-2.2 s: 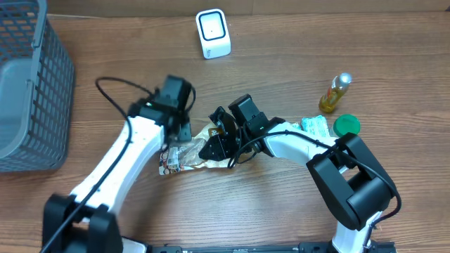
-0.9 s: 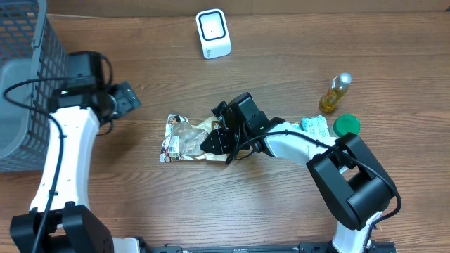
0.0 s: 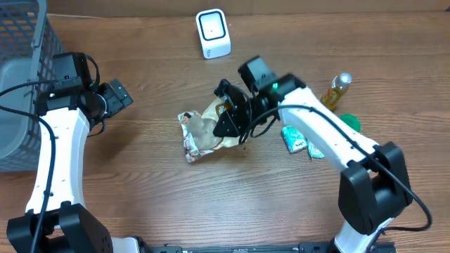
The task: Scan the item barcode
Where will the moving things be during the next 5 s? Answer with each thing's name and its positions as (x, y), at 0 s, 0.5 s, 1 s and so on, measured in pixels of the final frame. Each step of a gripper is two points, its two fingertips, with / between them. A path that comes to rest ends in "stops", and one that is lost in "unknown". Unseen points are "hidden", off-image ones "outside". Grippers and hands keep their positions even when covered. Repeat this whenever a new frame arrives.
beige and brown snack pouch: (210, 129) (206, 70) (197, 25) (199, 7) (206, 6) (205, 10) (202, 18) (201, 23) stops
robot's right gripper: (217, 133)/(219, 131) (222, 77)/(223, 75) (219, 31)/(220, 27) (211, 12)/(212, 10) (220, 18)/(220, 17) (220, 28)/(220, 27) (216, 40)/(217, 38) (216, 44)/(216, 42) stops

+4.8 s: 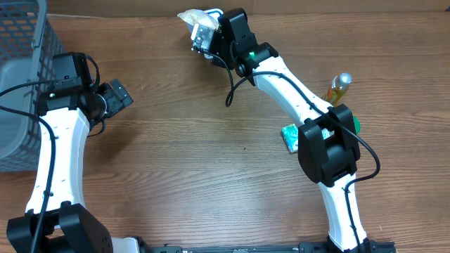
beige and brown snack pouch: (200, 22) (201, 26) (200, 20) (198, 7) (222, 26) (244, 70) (252, 117) (261, 136) (270, 137) (273, 134) (273, 134)
robot's right gripper: (215, 43)/(216, 42) (216, 49)/(216, 48) (214, 42)/(214, 41) (215, 20)/(215, 20) (240, 22)/(240, 22) (261, 102)/(263, 101) (255, 123)/(257, 122) (261, 139)/(264, 138) (260, 130)/(293, 121) (270, 111)/(305, 106) (271, 112)/(306, 109)

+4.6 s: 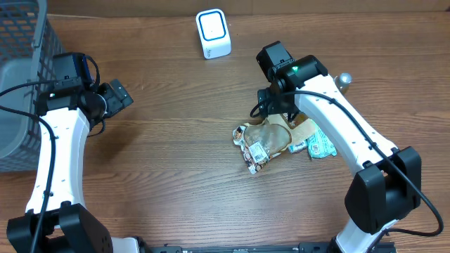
robot's right gripper: (270, 109)/(305, 105) (271, 112)/(306, 109) (271, 112)/(306, 109) (271, 112)/(306, 109) (271, 112)/(306, 109) (262, 107)/(300, 100) (312, 95)/(361, 94) (376, 127)/(426, 136) (378, 127)/(425, 127) (353, 137)/(395, 130) (331, 136)/(367, 131)

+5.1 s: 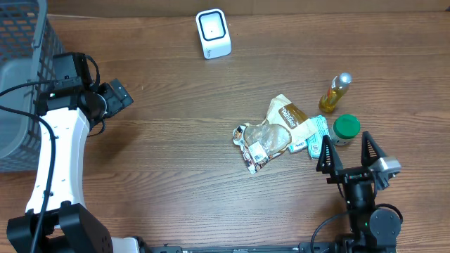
robot's left gripper: (96, 118)/(125, 97) (96, 118)/(125, 97) (96, 118)/(125, 97) (96, 118)/(125, 97) (96, 118)/(125, 97) (78, 108)/(111, 85) (62, 110)/(99, 86) (90, 126)/(130, 110) (88, 121)/(128, 114) (75, 134)/(122, 138) (99, 137)/(139, 138)
robot's right gripper: (327, 137)/(362, 133) (320, 141)/(353, 140) stops

